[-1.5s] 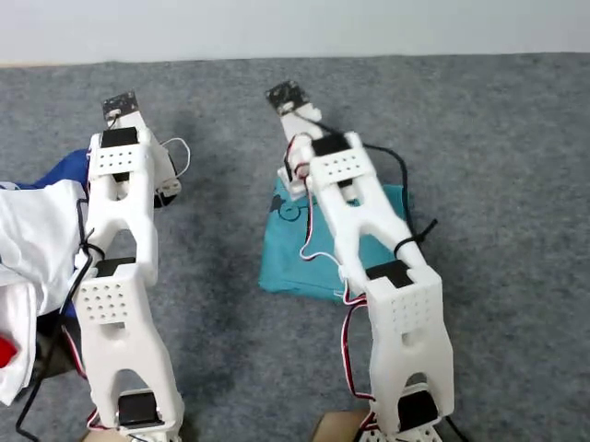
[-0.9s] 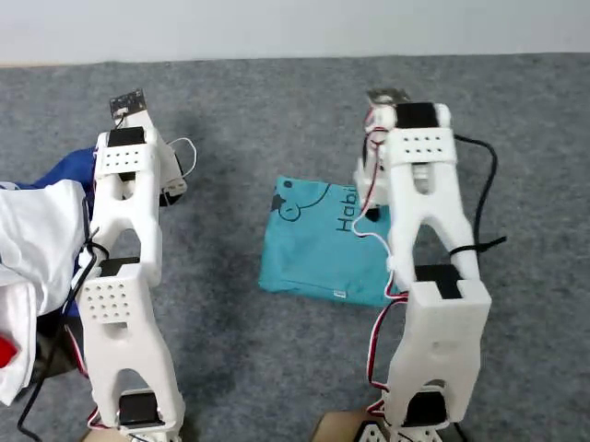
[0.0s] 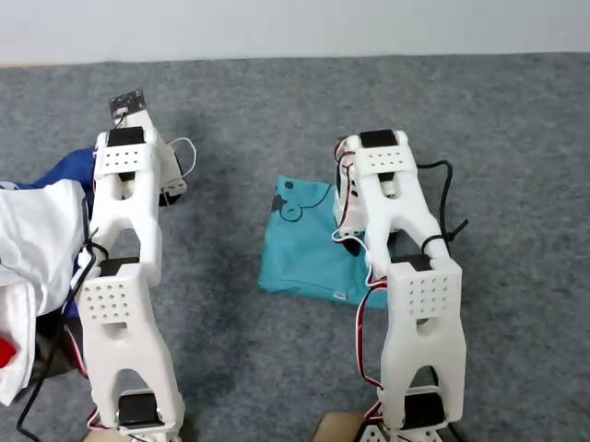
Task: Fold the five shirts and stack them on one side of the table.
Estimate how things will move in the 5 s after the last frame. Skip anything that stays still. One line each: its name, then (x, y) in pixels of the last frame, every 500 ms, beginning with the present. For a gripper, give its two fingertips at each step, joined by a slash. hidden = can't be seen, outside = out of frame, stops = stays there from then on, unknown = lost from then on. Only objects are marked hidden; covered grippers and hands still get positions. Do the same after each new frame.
folded teal shirt: (336, 241) (337, 213) (339, 185) (343, 180) (347, 174) (348, 173) (348, 173) (349, 172) (375, 181) (438, 207) (502, 233)
right gripper: (355, 255)/(371, 249) (364, 219)/(378, 211) (373, 182)/(384, 173) (377, 166)/(389, 163) (380, 151)/(394, 153) (353, 179)/(368, 185) (331, 186)/(353, 196) (334, 191)/(350, 198) (371, 201)/(381, 207) (451, 219)/(461, 225) (532, 237)/(541, 243)

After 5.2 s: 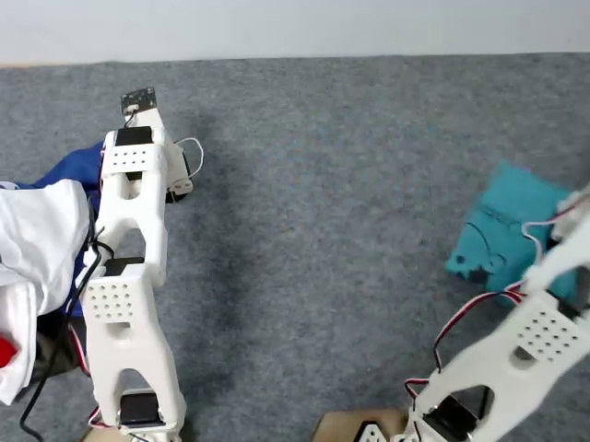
folded teal shirt: (527, 243) (536, 253) (544, 263) (551, 271) stops
white shirt with bear print: (26, 269) (26, 269) (26, 269) (26, 269) (26, 269) (26, 269) (26, 269) (26, 269) (26, 269) (27, 269) (46, 262)
left gripper: (176, 201)/(167, 203) (177, 201)/(168, 203) (177, 201)/(168, 203) (178, 201)/(169, 203) (178, 201)/(169, 203) (179, 201)/(169, 202) (182, 200)/(172, 202) (174, 194)/(157, 196) (110, 197)/(69, 201) (48, 236)/(15, 242) (74, 210)/(57, 216)
right gripper: (564, 244)/(573, 250) (572, 247)/(579, 253) (579, 251)/(585, 256) (566, 258)/(574, 263) (471, 284)/(495, 288) (471, 273)/(494, 280) (475, 291)/(496, 297) (472, 281)/(494, 286) (476, 304)/(498, 307) (499, 325)/(520, 329) (505, 331)/(526, 335)

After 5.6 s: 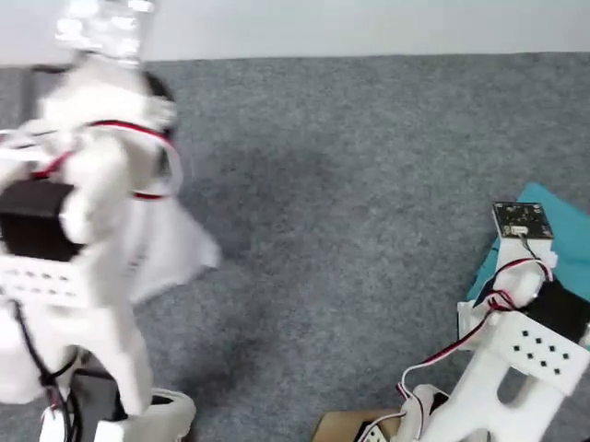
white shirt with bear print: (94, 241) (198, 212) (272, 195) (269, 208) (268, 212) (268, 212) (268, 212) (268, 212) (268, 212) (268, 212) (273, 204)
left gripper: (152, 101)/(138, 103) (327, 106)/(313, 101) (321, 60)/(307, 57) (250, 94)/(223, 94) (155, 145)/(120, 150) (42, 183)/(11, 197) (21, 196)/(0, 215) (18, 200)/(0, 218) (29, 197)/(3, 215) (34, 195)/(5, 214) (34, 195)/(5, 214)
right gripper: (484, 337)/(505, 339) (484, 337)/(505, 339) (484, 337)/(505, 339) (471, 338)/(492, 339) (413, 318)/(433, 315) (319, 293)/(337, 282) (266, 291)/(281, 279) (295, 266)/(306, 259) (288, 258)/(302, 251) (277, 270)/(290, 262) (310, 238)/(322, 232)

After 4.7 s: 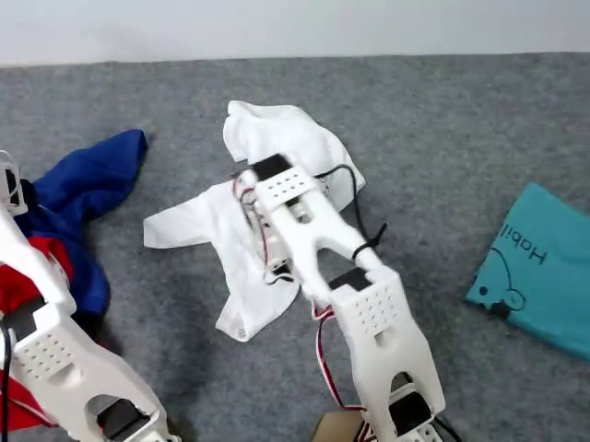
white shirt with bear print: (268, 212) (276, 199) (278, 201) (278, 201) (278, 201) (279, 200) (281, 198) (283, 196) (284, 195) (285, 194) (284, 173)
left gripper: (34, 195)/(5, 214) (34, 195)/(5, 214) (39, 195)/(7, 214) (39, 195)/(7, 214) (47, 199)/(14, 217) (71, 208)/(36, 223) (111, 222)/(77, 227) (152, 237)/(117, 230) (193, 267)/(160, 254) (194, 268)/(179, 262) (178, 189)/(168, 185)
right gripper: (280, 276)/(291, 269) (330, 212)/(342, 207) (275, 255)/(292, 243) (306, 261)/(327, 248) (321, 277)/(343, 262) (330, 284)/(351, 270) (348, 270)/(365, 259) (367, 256)/(379, 248) (374, 250)/(384, 243) (374, 250)/(384, 243) (385, 220)/(395, 213)

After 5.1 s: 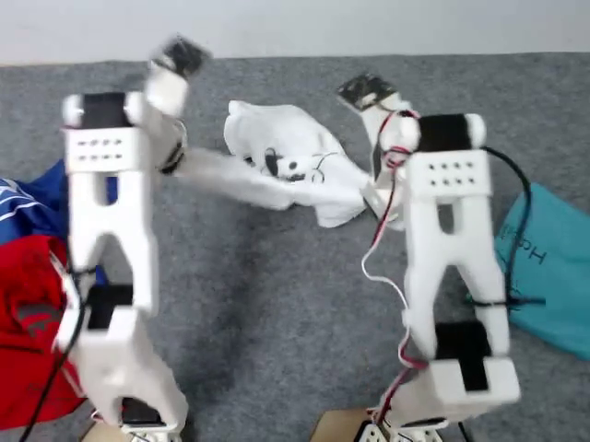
white shirt with bear print: (284, 168) (247, 191) (207, 226) (217, 255) (251, 236) (238, 289) (279, 262) (293, 225) (288, 196) (275, 184) (272, 204)
left gripper: (175, 169)/(165, 166) (78, 117)/(73, 117) (0, 115)/(0, 106) (6, 170)/(2, 153) (28, 129)/(9, 102) (5, 209)/(2, 190) (105, 119)/(100, 105) (163, 78)/(157, 66) (174, 46)/(164, 34) (171, 23)/(147, 14) (183, 92)/(161, 78)
right gripper: (387, 212)/(398, 205) (410, 185)/(424, 176) (433, 168)/(452, 157) (470, 207)/(501, 178) (504, 192)/(530, 166) (487, 255)/(519, 226) (451, 212)/(468, 198) (427, 151)/(440, 141) (420, 110)/(436, 99) (425, 115)/(450, 99) (431, 143)/(455, 129)

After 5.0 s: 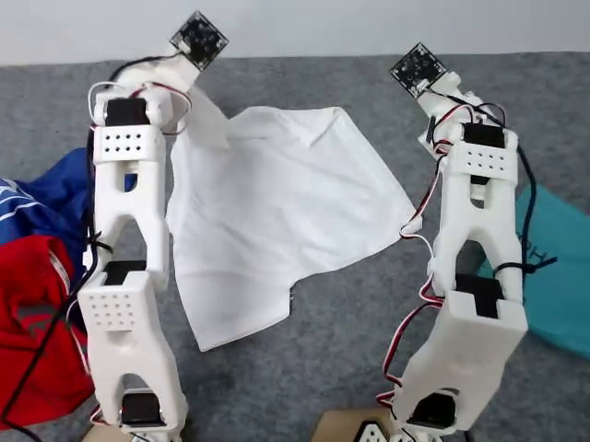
left gripper: (183, 92)/(161, 78) (175, 134)/(149, 120) (168, 124)/(139, 116) (172, 150)/(142, 142) (172, 159)/(142, 151) (171, 159)/(142, 151) (171, 159)/(142, 151) (171, 159)/(142, 151) (171, 159)/(142, 151) (166, 164)/(138, 156) (164, 167)/(136, 158)
right gripper: (431, 143)/(455, 129) (415, 201)/(439, 195) (413, 224)/(436, 223) (394, 228)/(419, 228) (382, 230)/(409, 234) (390, 227)/(411, 229) (402, 219)/(416, 221) (395, 227)/(410, 228) (388, 235)/(403, 235) (388, 230)/(402, 231) (385, 220)/(399, 222)

